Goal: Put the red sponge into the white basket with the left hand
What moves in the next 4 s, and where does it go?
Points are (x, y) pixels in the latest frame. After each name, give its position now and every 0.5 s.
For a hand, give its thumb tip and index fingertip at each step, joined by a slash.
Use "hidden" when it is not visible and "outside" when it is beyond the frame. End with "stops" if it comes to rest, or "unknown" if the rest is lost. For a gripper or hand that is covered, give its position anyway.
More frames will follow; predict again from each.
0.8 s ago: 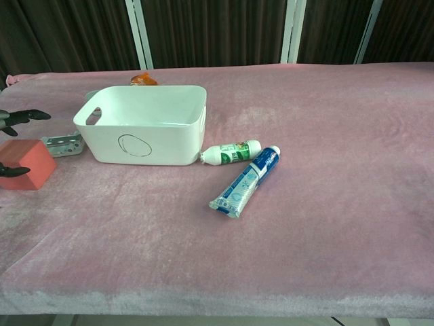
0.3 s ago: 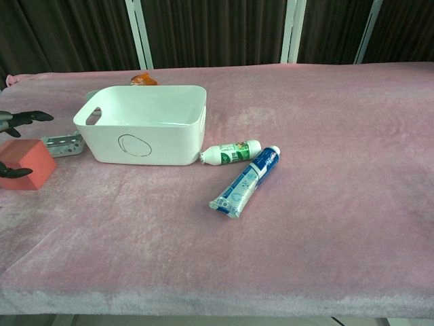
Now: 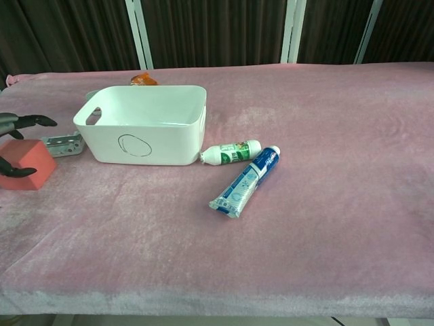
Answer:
red sponge block: (25, 164) (22, 165) (18, 161) (12, 97) (89, 73) (136, 64) (153, 98) (159, 129) (159, 132)
five-fingered robot hand: (37, 170)/(57, 124) (37, 162)/(45, 155) (33, 156)/(39, 151) (22, 94)/(29, 88) (105, 67)/(113, 57) (156, 57)/(163, 31) (169, 65)/(170, 11) (145, 76)/(148, 7) outside

